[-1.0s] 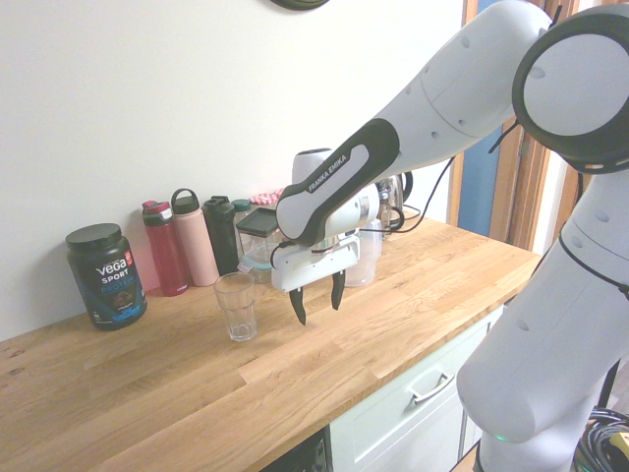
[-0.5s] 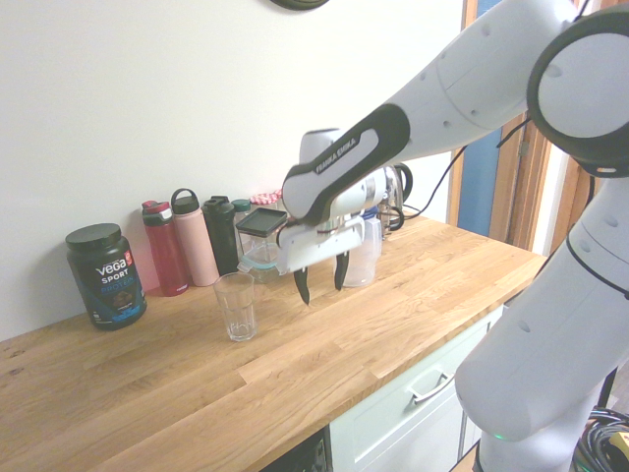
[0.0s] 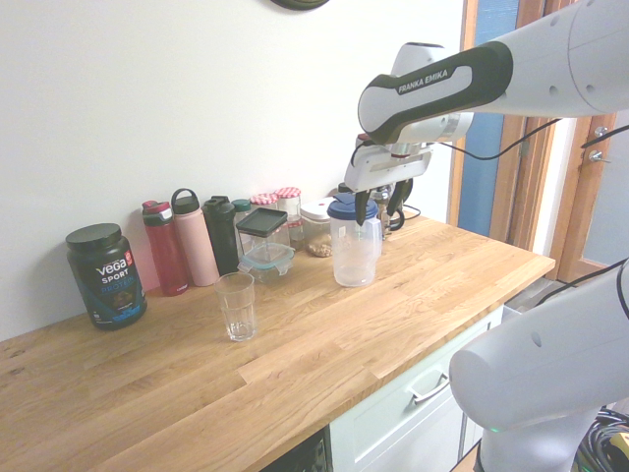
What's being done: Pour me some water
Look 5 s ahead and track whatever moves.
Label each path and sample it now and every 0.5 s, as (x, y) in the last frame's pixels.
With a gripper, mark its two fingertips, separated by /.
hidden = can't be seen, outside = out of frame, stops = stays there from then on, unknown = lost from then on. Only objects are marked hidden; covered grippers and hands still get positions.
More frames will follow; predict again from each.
clear pitcher with blue lid: (354, 241) (354, 241) (354, 241) (355, 238) (359, 231) (363, 224) (343, 218) (307, 235) (296, 247) stops
robot gripper: (360, 225)/(389, 215) (360, 239)/(388, 229) (360, 244)/(384, 236) (365, 239)/(384, 232) (371, 229)/(391, 223) (377, 220)/(397, 214) (361, 209)/(376, 203) (331, 220)/(337, 212) (315, 224)/(315, 215) (306, 223)/(306, 214) (299, 224)/(298, 215)

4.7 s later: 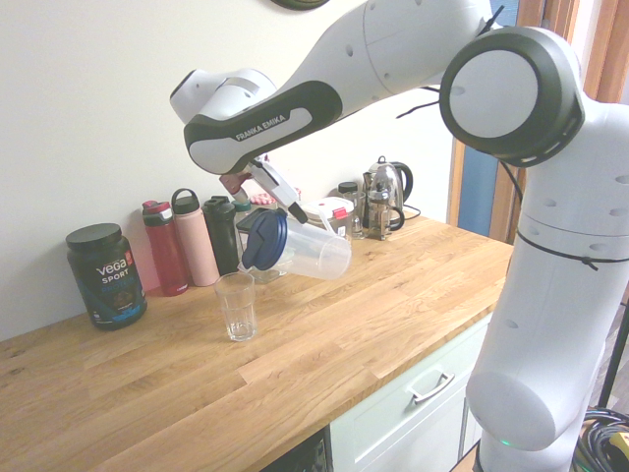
clear pitcher with blue lid: (297, 245) (291, 246) (285, 248) (292, 232) (308, 205) (328, 235) (346, 238) (360, 240) (358, 244) (361, 239) (360, 239)
robot gripper: (304, 222)/(303, 213) (296, 225)/(296, 216) (289, 228)/(289, 219) (303, 211)/(304, 203) (325, 185)/(330, 177) (344, 222)/(356, 214) (359, 236)/(377, 230) (372, 239)/(390, 232) (375, 245)/(393, 231) (381, 239)/(398, 226) (378, 238)/(397, 225)

